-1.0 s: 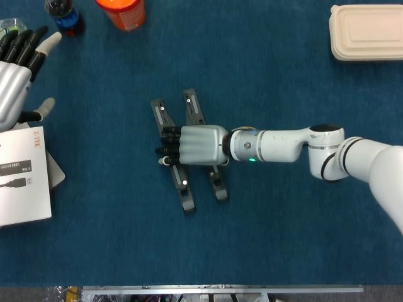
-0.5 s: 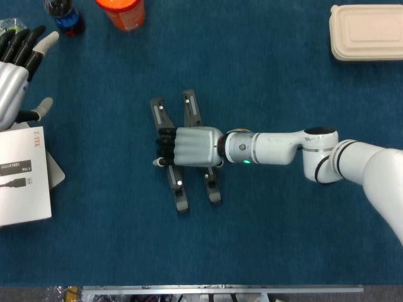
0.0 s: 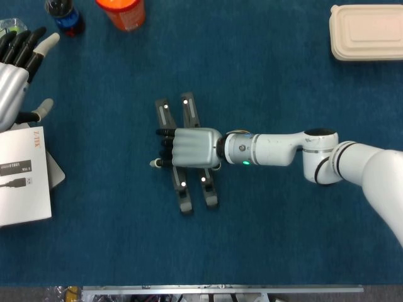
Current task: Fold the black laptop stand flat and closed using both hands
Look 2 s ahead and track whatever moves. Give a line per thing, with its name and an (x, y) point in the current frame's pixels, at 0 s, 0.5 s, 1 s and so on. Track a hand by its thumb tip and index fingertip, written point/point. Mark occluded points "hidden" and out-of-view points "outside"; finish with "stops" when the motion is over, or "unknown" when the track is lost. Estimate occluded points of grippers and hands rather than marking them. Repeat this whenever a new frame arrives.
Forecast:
black folding laptop stand: (186, 153) (191, 154) (197, 155) stops
left robot hand: (50, 101)/(57, 35) (53, 102)/(60, 37) (55, 102)/(63, 37) (48, 104)/(56, 39) (28, 113)/(34, 50)
right robot hand: (213, 165)/(151, 164) (213, 166)/(151, 164) (214, 166)/(152, 161) (247, 153)/(193, 132) (326, 120)/(293, 65)

